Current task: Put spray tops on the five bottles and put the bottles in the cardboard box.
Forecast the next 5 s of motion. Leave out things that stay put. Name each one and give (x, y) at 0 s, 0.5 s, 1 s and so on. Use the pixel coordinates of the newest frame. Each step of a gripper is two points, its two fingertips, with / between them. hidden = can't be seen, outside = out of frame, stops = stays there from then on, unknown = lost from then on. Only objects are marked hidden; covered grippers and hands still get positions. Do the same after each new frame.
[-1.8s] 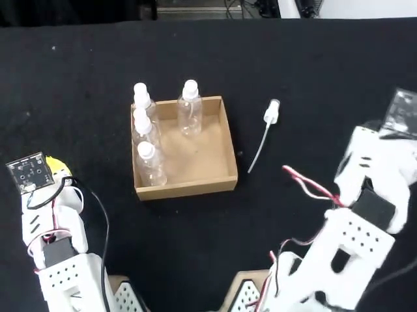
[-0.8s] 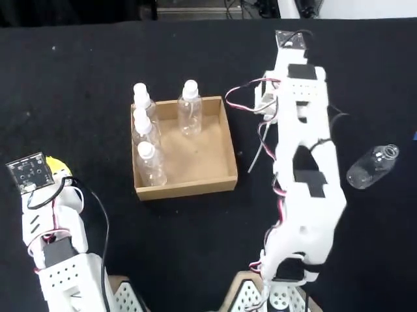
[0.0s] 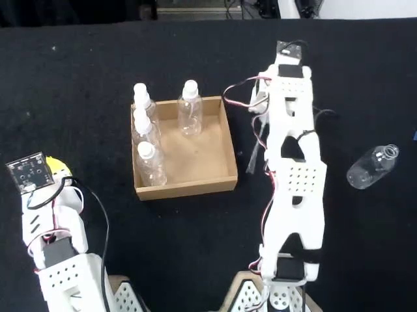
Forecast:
white spray top with tube: (268, 125) (332, 113) (396, 101) hidden hidden hidden hidden hidden (409, 127) (410, 126) (408, 130)
right gripper: (272, 113)/(279, 103) outside outside outside outside outside outside (416, 114)/(416, 129) (411, 113)/(416, 123) (413, 111)/(416, 123) (411, 114)/(416, 128)

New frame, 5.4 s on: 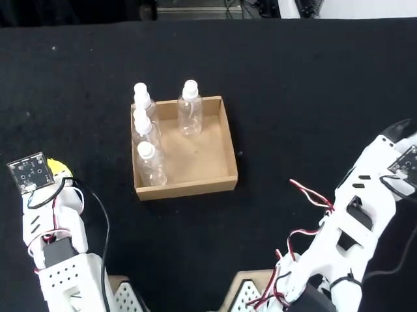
right gripper: (411, 119)/(416, 144) (388, 145)/(411, 169) (368, 143)/(411, 182) (366, 143)/(412, 180) (368, 140)/(414, 177) (370, 138)/(415, 174) (370, 140)/(411, 174) (368, 147)/(402, 175) (366, 153)/(393, 177) (366, 153)/(398, 179) (367, 151)/(406, 181)

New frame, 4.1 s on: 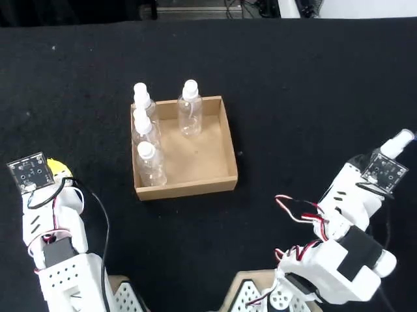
white spray top with tube: (394, 147) (398, 149) (403, 151) (408, 153) (402, 148) (396, 144) (388, 132) (330, 108) (247, 98) (231, 105) (216, 112)
clear plastic bottle: (369, 169) (373, 170) (376, 170) (379, 171) (376, 168) (373, 166) (366, 155) (315, 135) (242, 128) (228, 133) (214, 138)
right gripper: (364, 155)/(392, 178) (366, 153)/(400, 180) (368, 151)/(408, 181) (369, 149)/(416, 183) (370, 148)/(409, 176) (371, 146)/(402, 170) (364, 135)/(391, 154) (306, 113)/(339, 124) (225, 107)/(263, 106) (210, 116)/(244, 112) (196, 125)/(226, 119)

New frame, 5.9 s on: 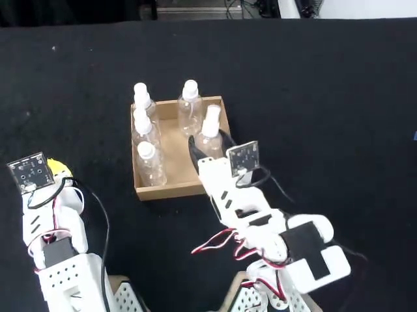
left gripper: (42, 162)/(49, 159) (42, 162)/(49, 159) (42, 162)/(49, 159) (42, 162)/(49, 159) (42, 162)/(49, 159) (42, 162)/(49, 159) (45, 165)/(53, 162) (62, 176)/(69, 174) (73, 188)/(78, 184) (83, 199)/(87, 194) (85, 201)/(89, 196)
right gripper: (191, 135)/(219, 129) (190, 133)/(218, 127) (194, 133)/(222, 125) (195, 133)/(233, 123) (190, 130)/(236, 115) (200, 105)/(246, 91) (257, 112)/(281, 104) (284, 153)/(294, 154) (288, 176)/(295, 174) (292, 199)/(297, 195) (293, 203)/(298, 199)

